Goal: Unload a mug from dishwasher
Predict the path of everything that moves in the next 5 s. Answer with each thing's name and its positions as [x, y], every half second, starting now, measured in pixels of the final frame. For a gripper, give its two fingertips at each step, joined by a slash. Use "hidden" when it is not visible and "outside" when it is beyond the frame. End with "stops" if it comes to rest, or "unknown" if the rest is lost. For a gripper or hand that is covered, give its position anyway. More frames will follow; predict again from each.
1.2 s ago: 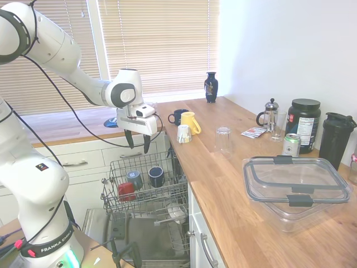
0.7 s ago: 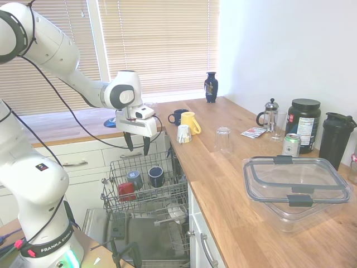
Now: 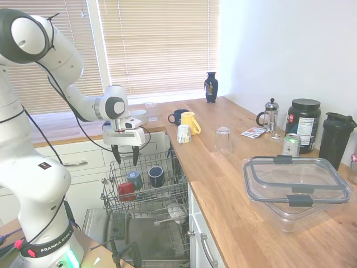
gripper: [135, 163]/[120, 162] [132, 170]/[117, 170] [131, 183]/[117, 184] [132, 185]/[118, 186] [132, 185]/[118, 186] [131, 186]/[117, 188] [132, 192]/[117, 193] [133, 194]/[118, 195] [131, 192]/[120, 193] [127, 191]/[122, 191] [125, 188]/[124, 188]

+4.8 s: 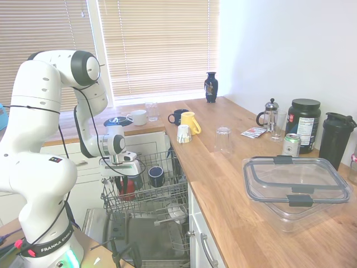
red mug: [127, 190] [126, 184] [130, 171] [136, 155] [147, 146] [159, 139] [174, 141] [188, 145] [196, 148] [202, 153] [202, 153]
gripper: [125, 190]/[123, 191] [126, 183]/[124, 184] [129, 169]/[128, 169] [134, 154]/[133, 154] [141, 142]/[140, 142] [155, 139]/[154, 139] [171, 141]/[170, 141] [186, 146]/[184, 145] [194, 149]/[192, 149] [199, 155]/[198, 154] [199, 156]/[197, 155]

